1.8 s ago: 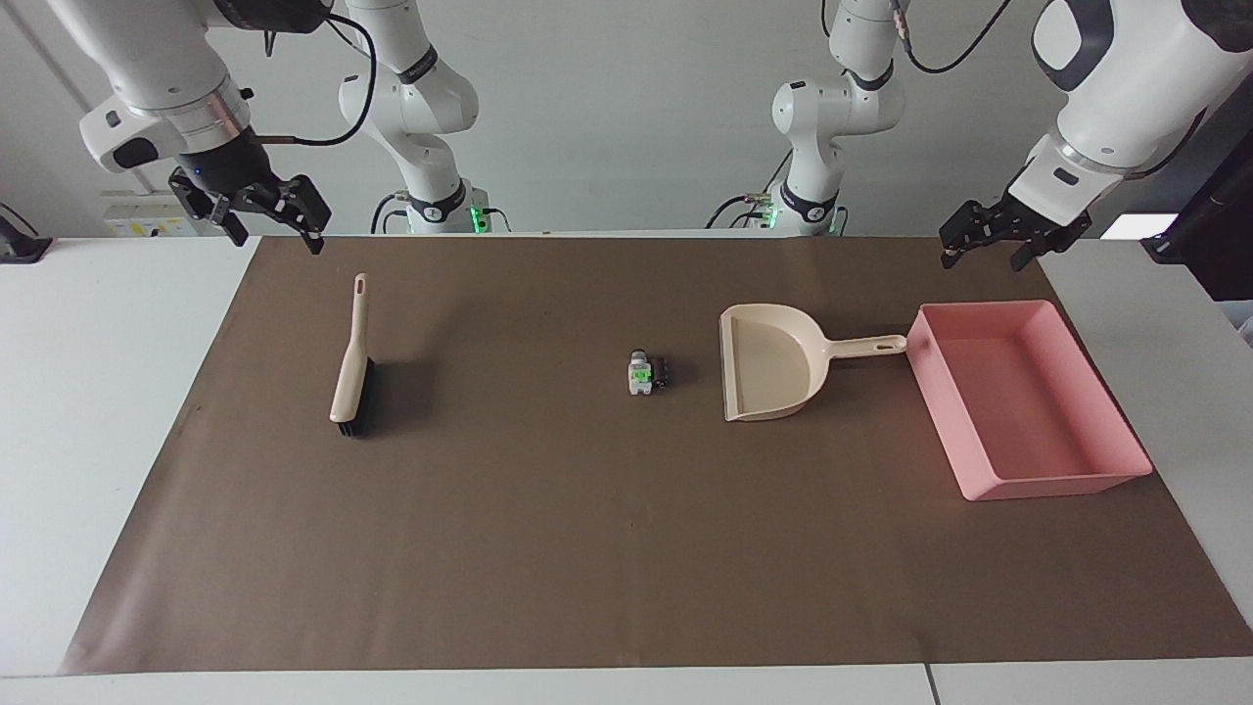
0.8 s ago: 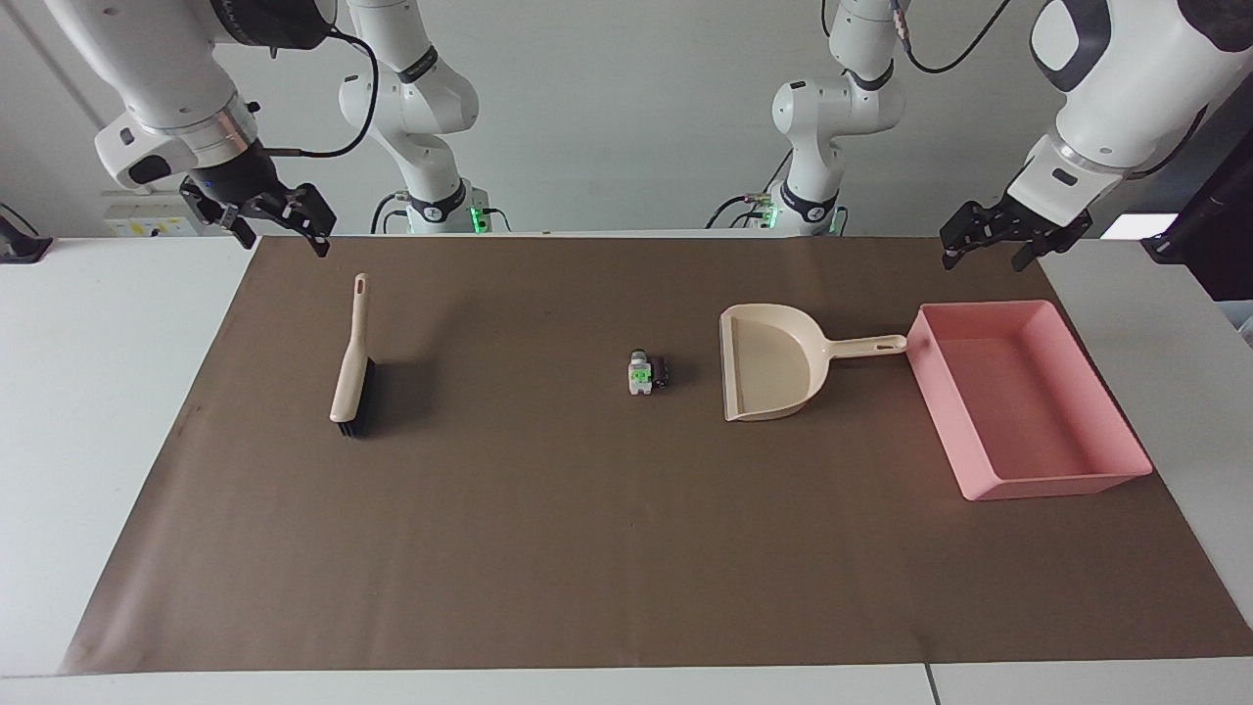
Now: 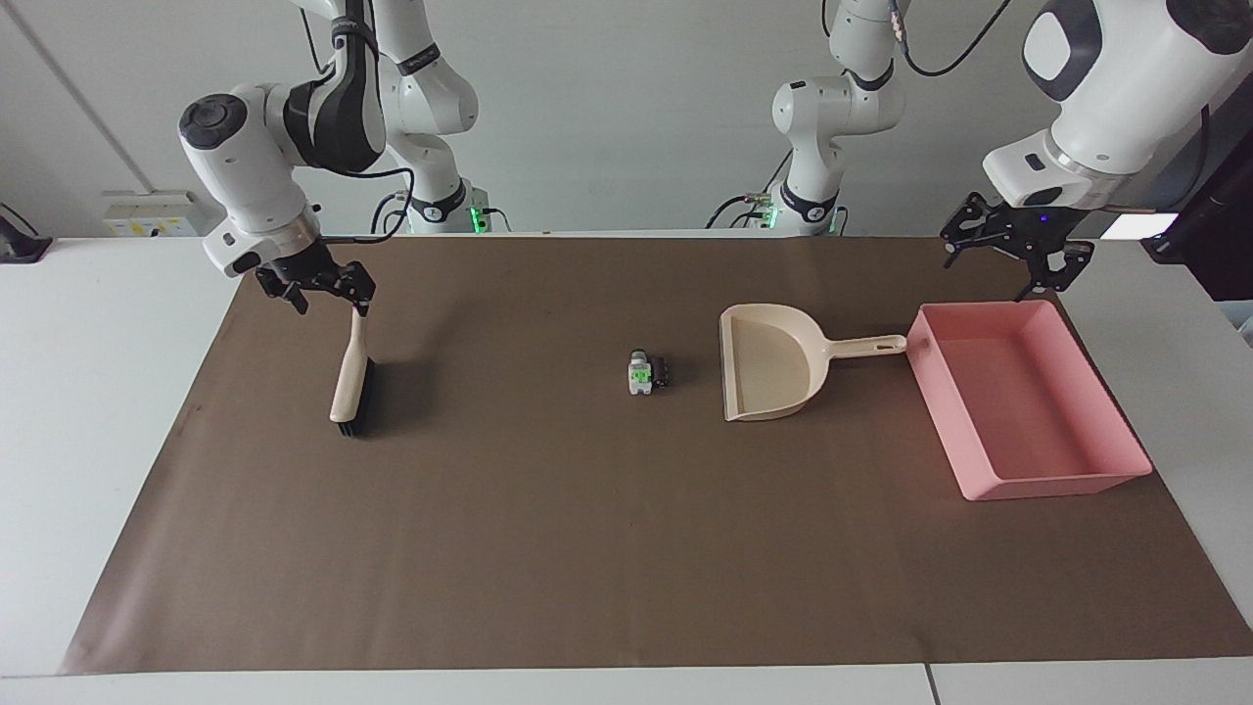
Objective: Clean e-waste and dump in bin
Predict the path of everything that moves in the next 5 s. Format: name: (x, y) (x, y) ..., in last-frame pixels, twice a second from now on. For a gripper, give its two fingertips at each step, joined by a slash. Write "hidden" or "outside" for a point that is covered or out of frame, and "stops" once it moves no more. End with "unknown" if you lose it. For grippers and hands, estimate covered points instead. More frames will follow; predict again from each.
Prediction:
beige hand brush: (354, 372) (354, 372) (354, 372) (354, 372) (354, 372) (365, 368) (435, 355) (509, 344) (557, 341) (607, 347) (671, 347)
grey, green and orange battery: (640, 372) (640, 372) (640, 372) (640, 372) (640, 372) (640, 372) (640, 372) (640, 372) (640, 372) (650, 372) (693, 364)
small black electronic part: (660, 372) (660, 372) (660, 372) (660, 372) (660, 372) (660, 372) (660, 372) (660, 372) (660, 372) (667, 372) (710, 367)
robot's left gripper: (956, 263)/(1022, 292) (920, 275)/(958, 323) (882, 317)/(907, 362) (869, 328)/(886, 371) (860, 326)/(876, 366) (855, 327)/(870, 364) (855, 336)/(865, 362) (862, 343)/(868, 357) (878, 339)/(883, 354) (850, 352)/(855, 367) (840, 353)/(845, 368)
robot's right gripper: (305, 309)/(361, 311) (327, 334)/(379, 334) (335, 332)/(383, 332) (341, 333)/(380, 333) (351, 334)/(373, 334) (358, 331)/(372, 330) (440, 313)/(454, 314) (516, 298)/(530, 299) (547, 300)/(560, 301) (604, 314)/(617, 314) (664, 308)/(677, 308)

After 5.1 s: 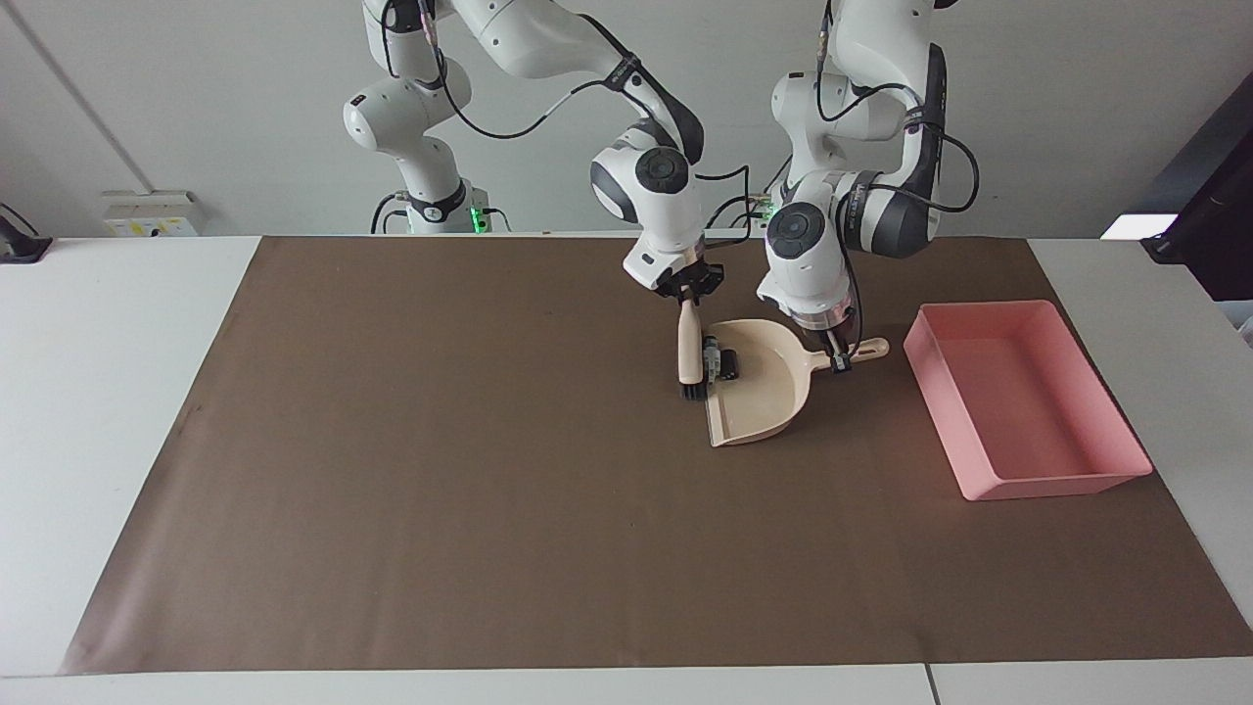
beige hand brush: (689, 343) (730, 332) (686, 305) (507, 320) (372, 345) (358, 370) stops
beige dustpan: (764, 378) (762, 382) (763, 382) (776, 378) (852, 364) (966, 352) (1059, 349) (1090, 361) (1091, 374) (1105, 371) (1125, 352)
grey, green and orange battery: (711, 360) (750, 367) (752, 366) (764, 362) (838, 348) (952, 335) (1044, 330) (1062, 345) hidden hidden hidden
small black electronic part: (728, 364) (771, 370) (770, 370) (792, 368) (869, 356) (982, 341) (1079, 332) (1092, 345) (1012, 376) (980, 382) (981, 380)
robot's left gripper: (840, 353)/(845, 368) (840, 360)/(845, 375) (842, 364)/(846, 379) (853, 369)/(857, 385) (940, 353)/(946, 370) (1060, 328)/(1071, 346) (1167, 310)/(1180, 327) (1217, 302)/(1232, 320) (1195, 319)/(1209, 337) (1216, 302)/(1230, 320) (1245, 271)/outside
robot's right gripper: (682, 304)/(694, 303) (728, 292)/(740, 289) (686, 261)/(699, 259) (507, 270)/(521, 271) (367, 299)/(382, 300) (349, 335)/(364, 335) (357, 345)/(370, 344) (352, 344)/(379, 343) (319, 351)/(376, 349) (262, 316)/(329, 319) (203, 220)/(276, 230)

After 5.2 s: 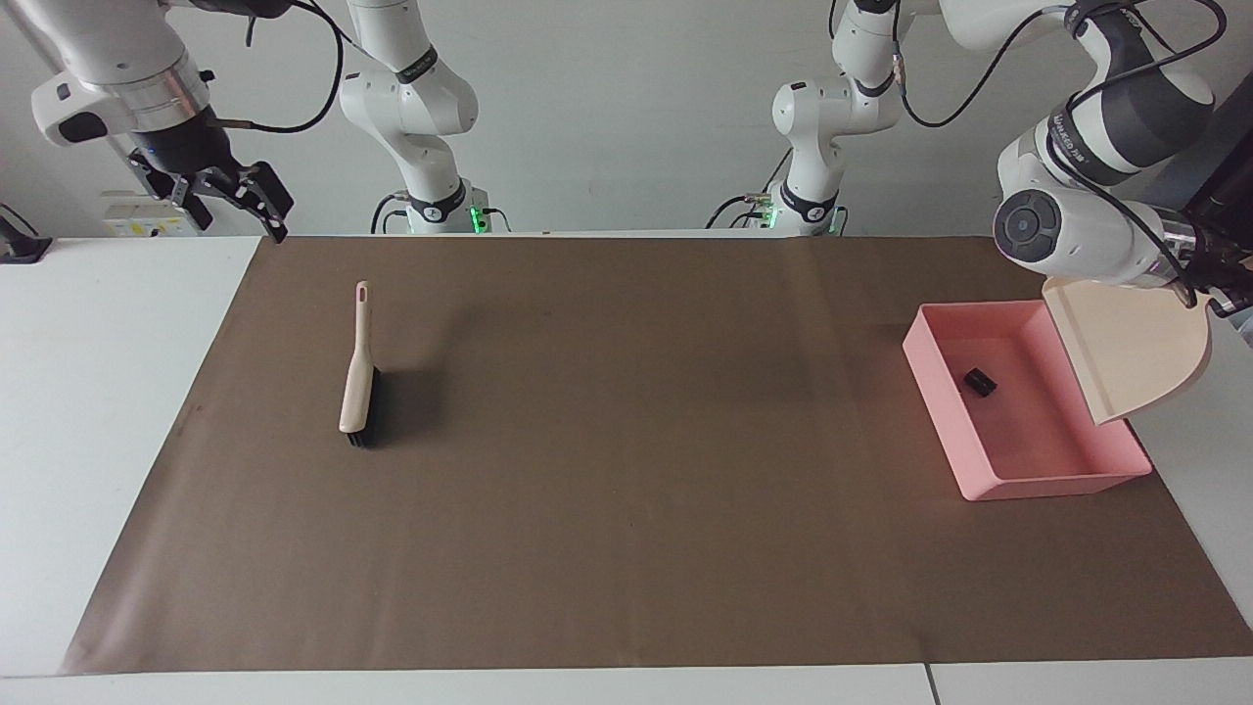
beige dustpan: (1132, 343) (1047, 330) (898, 343) (775, 355) (719, 362) (709, 362) stops
robot's left gripper: outside (1173, 270)/(1184, 290) (1001, 314)/(1006, 333) (839, 338)/(842, 354) (797, 344)/(799, 359) (783, 344)/(786, 362) (803, 322)/(826, 359) (866, 321)/(916, 347) (960, 293)/(1026, 307) (981, 273)/(1047, 274) (976, 258)/(1038, 254)
robot's right gripper: (206, 223)/(276, 236) (222, 234)/(289, 246) (228, 235)/(296, 247) stops

